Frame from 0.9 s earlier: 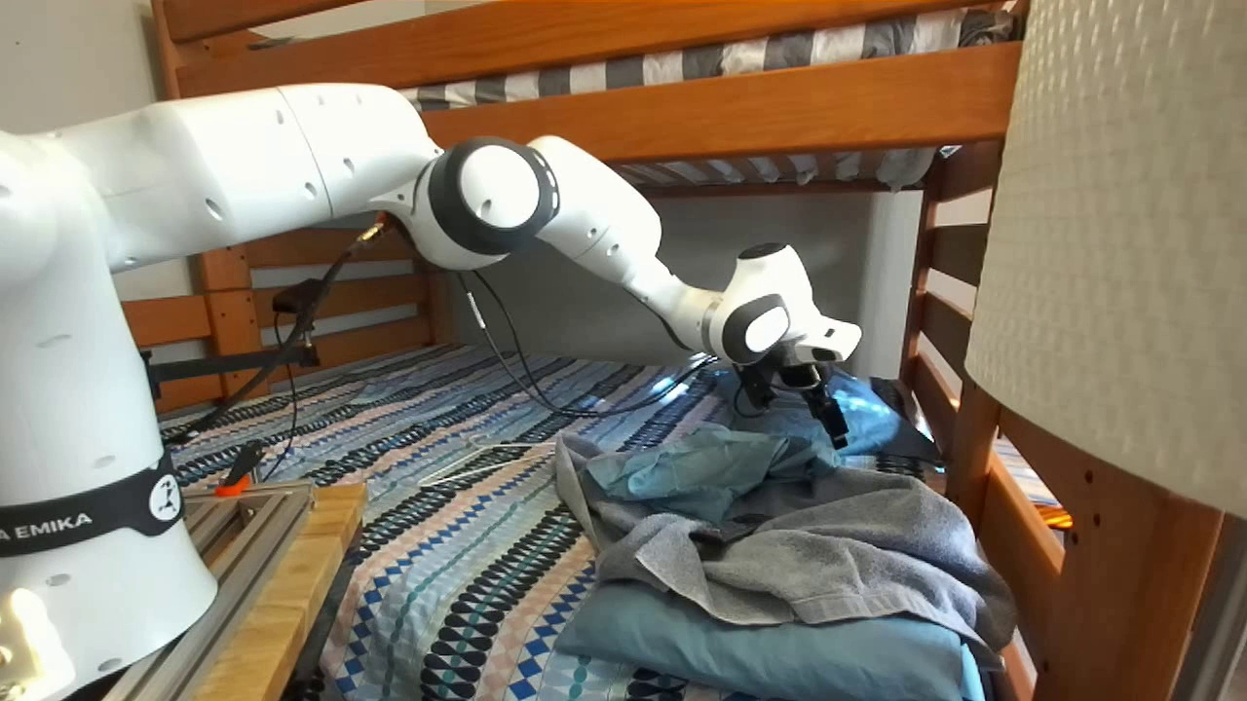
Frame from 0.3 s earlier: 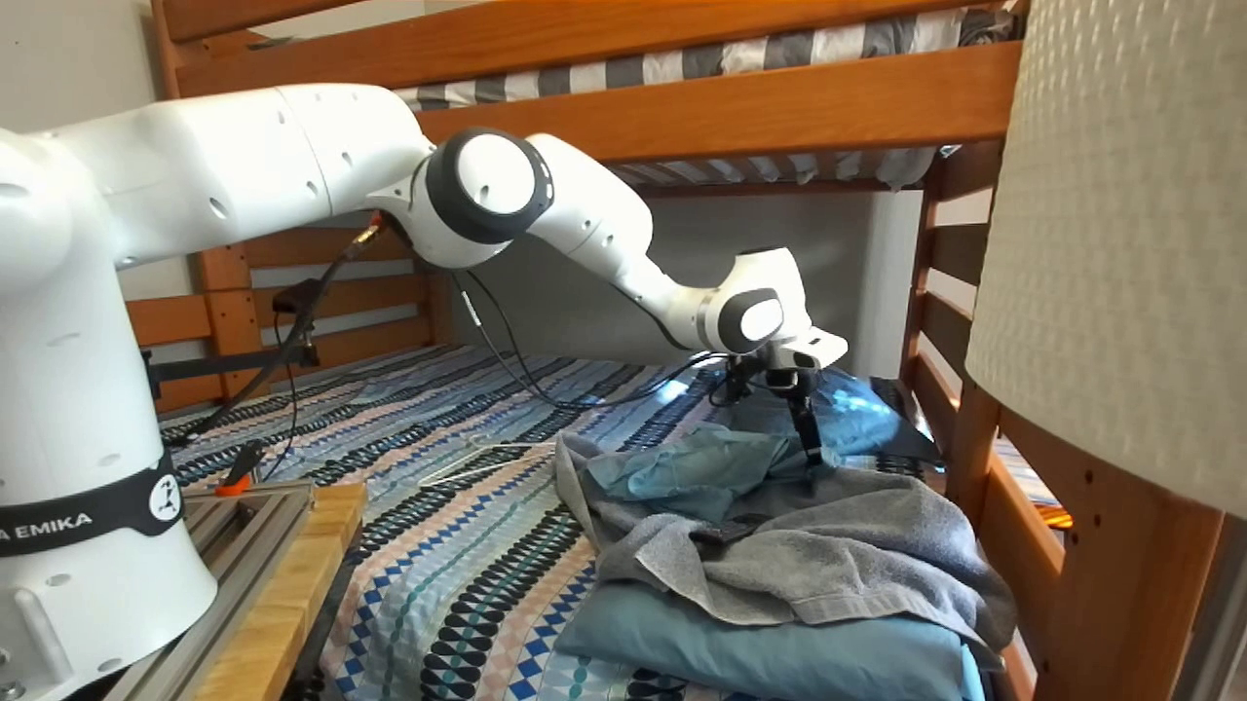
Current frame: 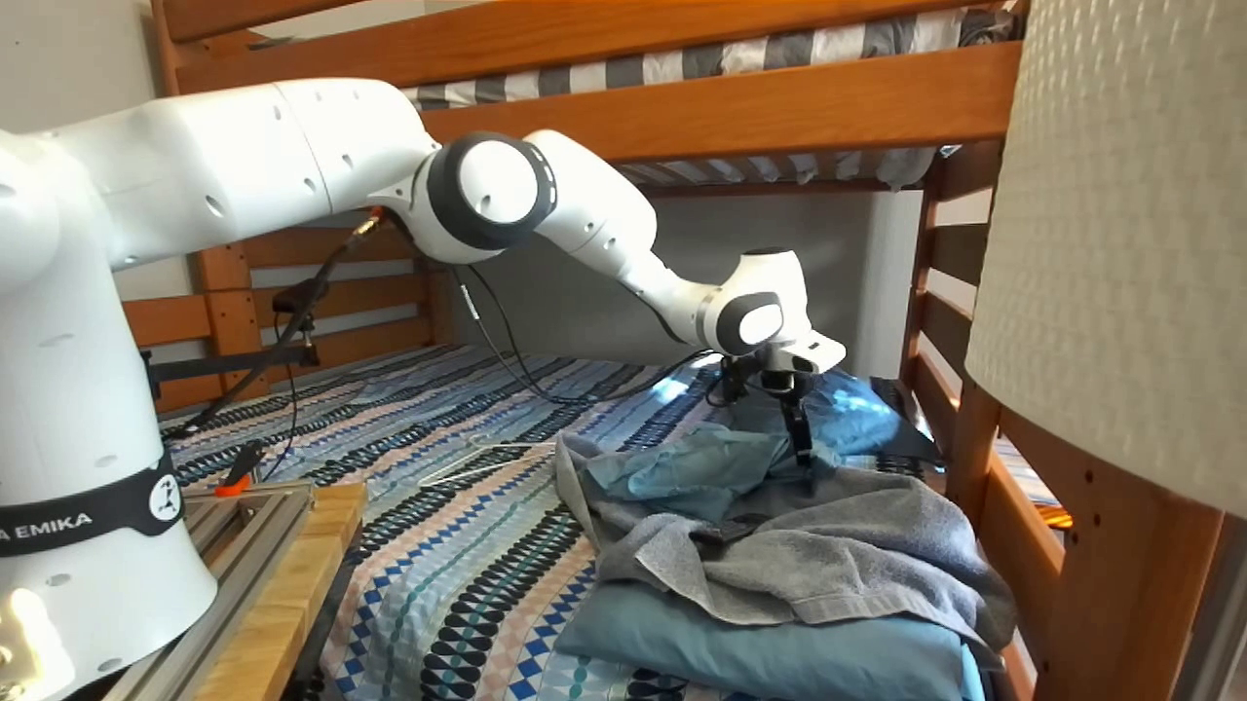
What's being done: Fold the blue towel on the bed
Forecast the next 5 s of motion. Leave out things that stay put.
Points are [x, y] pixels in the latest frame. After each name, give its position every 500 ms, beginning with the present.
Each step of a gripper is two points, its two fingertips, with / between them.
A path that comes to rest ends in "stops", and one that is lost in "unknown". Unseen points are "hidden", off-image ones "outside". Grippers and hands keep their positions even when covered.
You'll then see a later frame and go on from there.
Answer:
gripper: [805, 461]/[798, 437] [809, 460]/[804, 450] [791, 448]/[791, 448] [728, 402]/[727, 401] [682, 382]/[680, 381] [671, 396]/[651, 384] [756, 429]/[718, 408] [755, 498]/[720, 468] [727, 491]/[694, 461] [719, 495]/[697, 476] [746, 495]/[718, 473]

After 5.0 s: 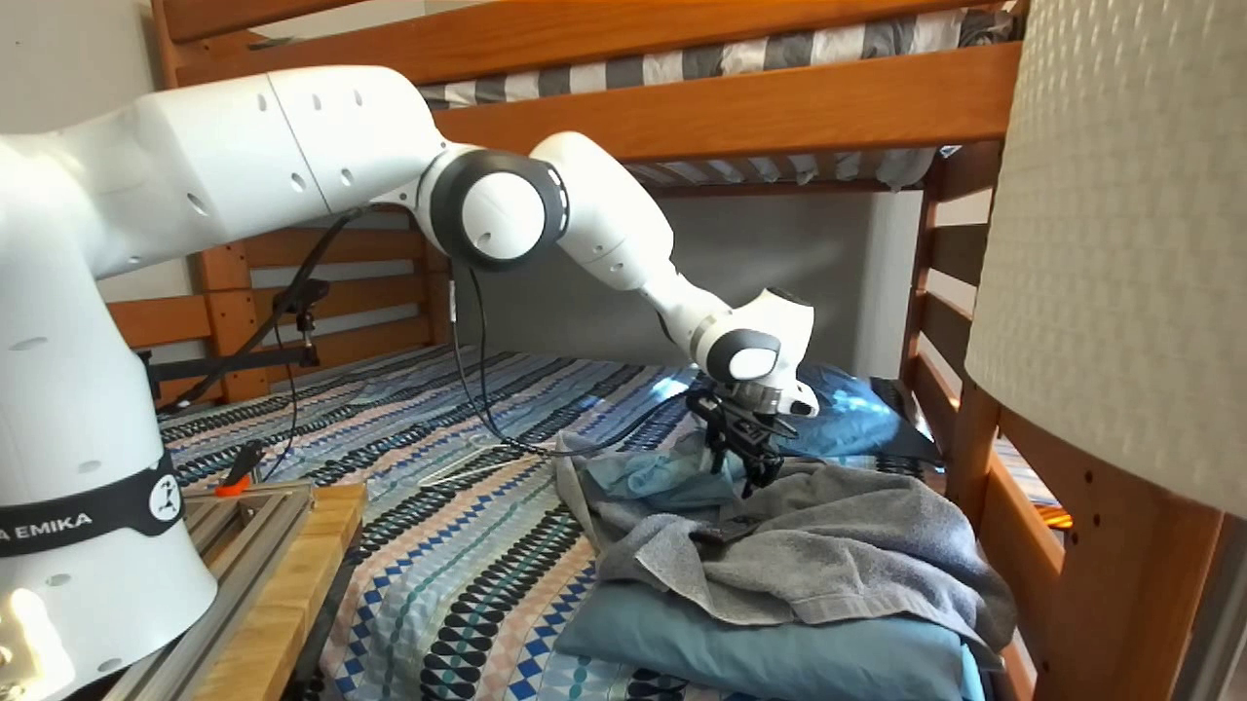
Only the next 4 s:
gripper: [746, 495]/[718, 473] [755, 495]/[719, 467] [742, 495]/[716, 474] [732, 490]/[725, 485] [728, 487]/[728, 486] [724, 485]/[724, 485] [679, 435]/[678, 435] [662, 400]/[662, 400] [662, 394]/[645, 394]

